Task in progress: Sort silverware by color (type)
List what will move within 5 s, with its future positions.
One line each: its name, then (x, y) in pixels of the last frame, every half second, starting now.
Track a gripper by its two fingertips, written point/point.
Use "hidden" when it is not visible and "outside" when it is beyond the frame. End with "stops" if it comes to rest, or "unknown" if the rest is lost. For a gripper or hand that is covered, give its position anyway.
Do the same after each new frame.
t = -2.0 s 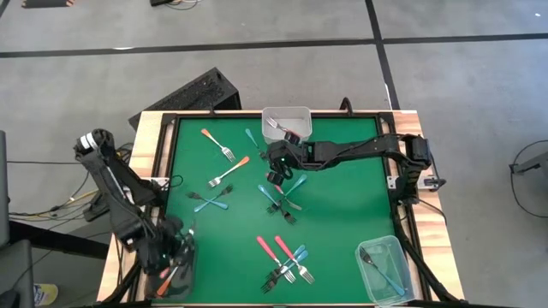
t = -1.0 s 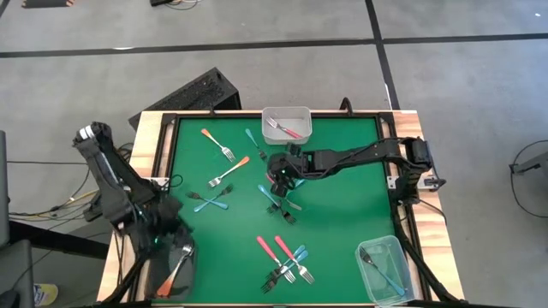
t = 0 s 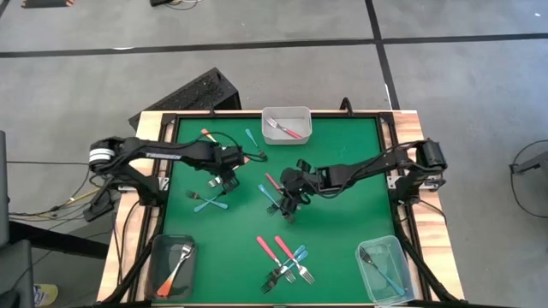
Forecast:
orange-handled fork: (229, 172) (220, 176) (212, 179) (206, 194) (202, 223) (193, 235) (189, 252) (189, 256) (179, 266) stops
robot's left gripper: (225, 166)/(229, 173) (223, 171)/(226, 177) (218, 174)/(218, 174) (205, 194)/(205, 194) (194, 227)/(194, 227) (190, 241)/(190, 241) (187, 257)/(187, 257) (189, 252)/(190, 258) (204, 236)/(204, 244) (208, 240)/(208, 247) (202, 242)/(202, 249)
robot's right gripper: (279, 191)/(282, 183) (284, 189)/(288, 181) (278, 178)/(282, 171) (274, 166)/(278, 159) (272, 170)/(277, 163) (272, 171)/(276, 164) (272, 171)/(276, 164) (272, 172)/(276, 166) (272, 178)/(276, 171) (274, 182)/(278, 174) (275, 184)/(279, 177)

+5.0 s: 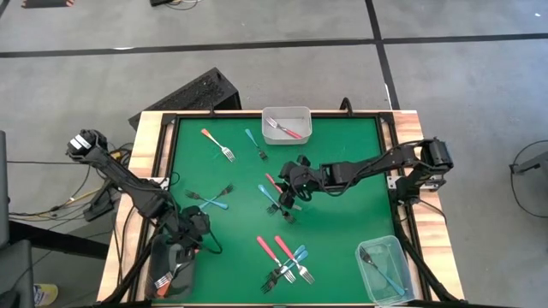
orange-handled fork: (178, 267) (177, 270) (176, 270) (176, 273) (176, 275) (177, 271) (176, 264) (174, 252) (175, 248) stops
robot's left gripper: (202, 242)/(202, 249) (194, 251)/(193, 257) (190, 253)/(191, 259) (189, 251)/(190, 257) (190, 260)/(190, 265) (192, 259)/(193, 260) (187, 254)/(187, 254) (182, 239)/(184, 241) (175, 242)/(179, 248) (201, 212)/(205, 219) (232, 186)/(233, 193)
robot's right gripper: (275, 184)/(279, 177) (275, 187)/(279, 179) (275, 188)/(279, 181) (275, 188)/(279, 181) (275, 188)/(279, 181) (275, 190)/(279, 182) (275, 190)/(279, 182) (275, 190)/(279, 182) (280, 188)/(283, 180) (282, 201)/(285, 192) (282, 193)/(284, 186)

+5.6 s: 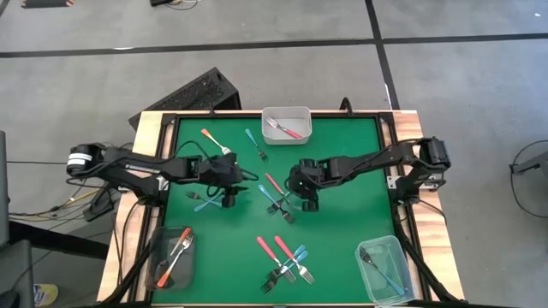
pink-handled fork: (283, 192) (283, 190) (283, 184) (291, 181) stops
blue-handled fork: (277, 204) (276, 198) (280, 182) (286, 174) (285, 174) (284, 174) (284, 174) (284, 174) (284, 174) (284, 174) (291, 172)
teal-handled fork: (287, 194) (289, 191) (295, 184) hidden hidden hidden hidden (383, 269) stops
robot's left gripper: (249, 181)/(248, 188) (248, 176)/(249, 183) (249, 174)/(250, 181) (255, 168)/(256, 176) (257, 158)/(259, 166) (258, 155)/(260, 162) (258, 158)/(260, 165) (254, 163)/(256, 170) (268, 168)/(268, 175) (282, 167)/(283, 174) (285, 175)/(285, 175)
robot's right gripper: (297, 193)/(297, 186) (295, 194)/(294, 188) (305, 192)/(306, 191) (340, 218)/(341, 218) (379, 257)/(379, 257) (386, 275)/(389, 272) (361, 267)/(368, 261) (357, 259)/(361, 255) (334, 224)/(337, 219) (324, 212)/(327, 207) (317, 192)/(322, 189)

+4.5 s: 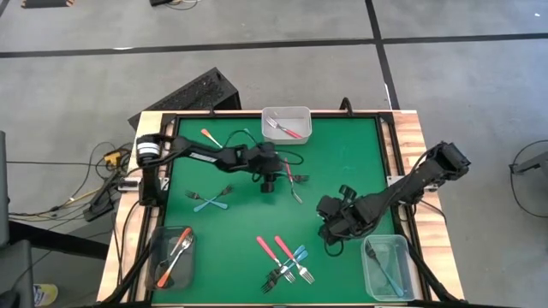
blue-handled fork: (284, 174) (291, 172) (292, 164) (293, 170) (296, 180) (318, 185) hidden (383, 244) (375, 266) stops
robot's left gripper: (282, 167)/(283, 174) (285, 175)/(285, 175) (290, 164)/(290, 165) (290, 169)/(290, 169) (293, 178)/(293, 178) (290, 177)/(291, 181) (287, 182)/(287, 187) (264, 161)/(265, 166) (246, 153)/(248, 158) (244, 154)/(246, 159) (239, 155)/(241, 159)
robot's right gripper: (324, 212)/(327, 207) (317, 192)/(322, 189) (308, 185)/(317, 182) (307, 175)/(319, 172) (307, 173)/(312, 172) (316, 179)/(316, 179) (364, 207)/(365, 206) (387, 244)/(387, 243) (374, 246)/(378, 237) (324, 198)/(331, 188) (288, 190)/(295, 183)

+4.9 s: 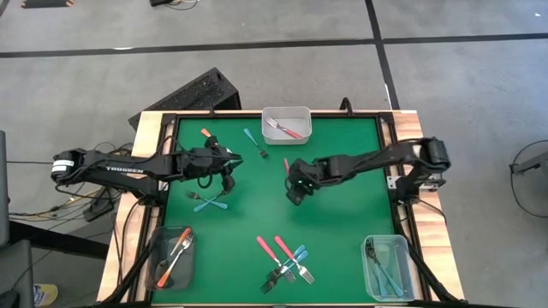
pink-handled fork: (292, 181) (288, 182) (291, 167) (297, 141) (292, 133) (271, 157) (273, 155) (279, 145) (286, 135) stops
robot's left gripper: (241, 156)/(243, 161) (237, 156)/(239, 160) (245, 167)/(247, 171) (242, 156)/(244, 160) (237, 146)/(239, 150) (244, 150)/(246, 156) (235, 138)/(238, 143) (230, 131)/(233, 136) (224, 128)/(228, 132) (215, 124)/(221, 126) (217, 142)/(224, 140)
robot's right gripper: (292, 190)/(299, 182) (292, 193)/(298, 187) (284, 180)/(284, 180) (301, 145)/(302, 145) (296, 140)/(296, 139) (276, 168)/(277, 167) (282, 159)/(282, 158) (288, 130)/(288, 129) (288, 134)/(290, 130) (287, 135)/(293, 126) (283, 144)/(288, 136)

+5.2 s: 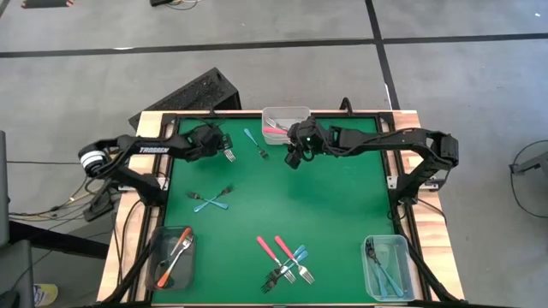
orange-handled fork: (218, 145) (219, 145) (226, 152) (222, 172) (217, 182) (211, 193) (210, 197) (215, 190) (220, 187) (223, 195) (222, 200)
robot's left gripper: (215, 147)/(222, 145) (217, 147)/(224, 145) (227, 152)/(228, 152) (222, 174)/(222, 174) (208, 212)/(208, 212) (199, 221)/(199, 221) (211, 189)/(211, 189) (222, 181)/(222, 181) (223, 184)/(224, 185) (232, 196)/(234, 204) (237, 196)/(237, 201)
robot's right gripper: (284, 145)/(289, 136) (286, 147)/(290, 139) (288, 152)/(291, 147) (279, 150)/(281, 145) (275, 157)/(278, 152) (272, 170)/(274, 165) (257, 175)/(259, 167) (236, 179)/(239, 169) (237, 174)/(237, 174) (239, 190)/(238, 189) (239, 195)/(238, 194)

